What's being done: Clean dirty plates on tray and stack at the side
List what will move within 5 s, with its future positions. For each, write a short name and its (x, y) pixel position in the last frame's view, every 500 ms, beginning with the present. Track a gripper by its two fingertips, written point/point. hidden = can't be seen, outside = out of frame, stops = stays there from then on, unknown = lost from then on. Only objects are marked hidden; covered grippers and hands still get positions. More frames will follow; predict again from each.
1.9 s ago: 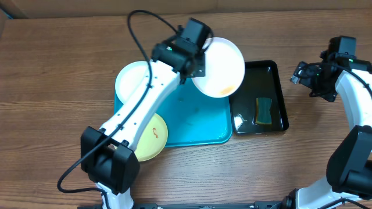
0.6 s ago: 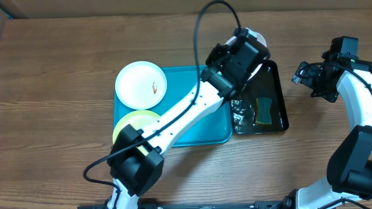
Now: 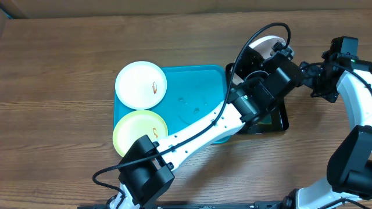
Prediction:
pale pink plate: (259, 60) (253, 65) (210, 72) (122, 77) (71, 83) (76, 93) (78, 97) stops
yellow plate: (140, 135) (140, 135) (140, 135) (140, 135) (140, 135) (140, 135) (140, 135) (140, 135) (140, 135) (147, 134) (159, 130)
robot's left gripper: (246, 47)/(246, 47) (237, 58)/(237, 58) (188, 52)/(188, 52) (86, 76)/(86, 76) (47, 102)/(47, 102) (55, 115)/(60, 108) (66, 119)/(80, 99) (108, 137)/(129, 126) (106, 147)/(128, 137) (110, 150)/(127, 141) (134, 143)/(149, 138)

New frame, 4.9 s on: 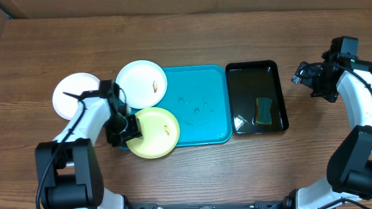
yellow plate: (153, 132) (183, 119) (195, 114) (195, 114) (194, 115) (194, 115) (193, 115) (191, 117) stops
robot's left gripper: (128, 145)/(142, 139) (166, 134)/(183, 134) (165, 136)/(182, 135) (165, 131)/(175, 130) (164, 124)/(170, 123) (164, 121)/(168, 121) (164, 122)/(167, 121) (163, 119)/(166, 119) (150, 122)/(176, 117) stops
robot's right gripper: (294, 82)/(320, 93) (294, 81)/(320, 93) (294, 82)/(320, 93) (294, 82)/(320, 93) (294, 82)/(320, 93) (294, 81)/(320, 93) (294, 82)/(320, 93) (294, 82)/(320, 93) (294, 82)/(320, 93) (293, 79)/(319, 91) (272, 81)/(287, 91)

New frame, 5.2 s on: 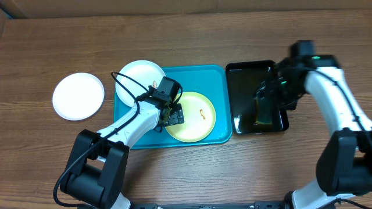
green and yellow sponge: (264, 111) (264, 111) (263, 112) (263, 112) (262, 112) (262, 112) (259, 112) (256, 113) stops
robot's left gripper: (150, 122)/(176, 117) (150, 122)/(176, 117) (150, 122)/(176, 117) (150, 122)/(176, 117) (150, 122)/(176, 117) (150, 122)/(176, 117) (150, 122)/(176, 117) (150, 122)/(176, 117) (150, 122)/(176, 117) (156, 122)/(181, 116) (166, 121)/(169, 121)
robot's right gripper: (255, 100)/(275, 106) (252, 117)/(278, 119) (259, 114)/(274, 116) (251, 107)/(275, 109) (249, 105)/(275, 106) (255, 120)/(277, 120) (246, 117)/(267, 117) (251, 120)/(263, 119) (251, 123)/(265, 123) (245, 118)/(268, 117) (245, 117)/(269, 117)

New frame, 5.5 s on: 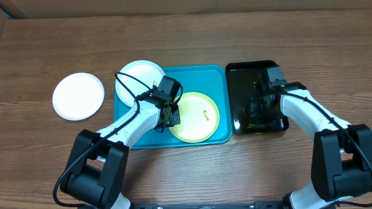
green and yellow sponge: (257, 115) (256, 113) (255, 113) (255, 113) (257, 109) (259, 106) (260, 106) (260, 105) (231, 101) (213, 103) (210, 106)
robot's right gripper: (253, 116)/(262, 116) (252, 112)/(261, 112) (250, 110)/(260, 110) (245, 110)/(266, 109) (258, 110)/(258, 110) (260, 104)/(260, 104) (261, 106)/(261, 106) (261, 104)/(261, 104) (241, 92)/(241, 92) (208, 104)/(208, 104) (212, 105)/(212, 105)

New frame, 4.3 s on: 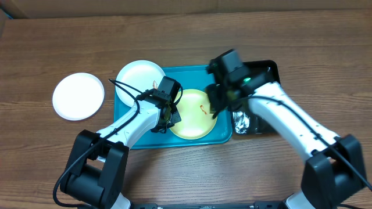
green and yellow sponge: (214, 101) (211, 104) (208, 108) (205, 111) (198, 114) (209, 101) (243, 101) (258, 105) (259, 106) (261, 108) (264, 107)
robot's right gripper: (216, 99)/(216, 99) (211, 107)/(211, 107) (211, 106)/(211, 106) (204, 110)/(204, 110) (195, 115)/(195, 115) (199, 103)/(199, 103) (247, 101)/(247, 101) (251, 103)/(266, 103) (255, 104)/(264, 104) (256, 115)/(269, 115) (251, 111)/(276, 113)

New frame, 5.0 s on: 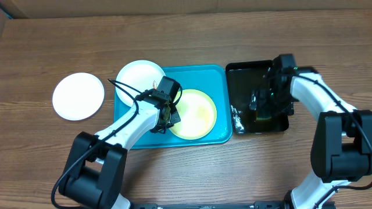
yellow plate: (192, 114) (188, 104) (191, 91) (215, 77) (239, 79) (242, 79) (246, 72) (245, 70) (243, 70) (208, 66) (142, 72)
robot's left gripper: (166, 123)/(166, 123) (158, 116)/(158, 116) (162, 98)/(162, 98) (185, 81)/(185, 81) (210, 78)/(210, 78) (215, 72)/(215, 72) (227, 65)/(227, 65) (232, 64)/(232, 64) (229, 68)/(229, 68) (209, 68)/(209, 68) (114, 82)/(114, 82)
robot's right gripper: (251, 111)/(276, 113) (254, 96)/(280, 100) (275, 85)/(301, 92) (289, 85)/(315, 95) stops

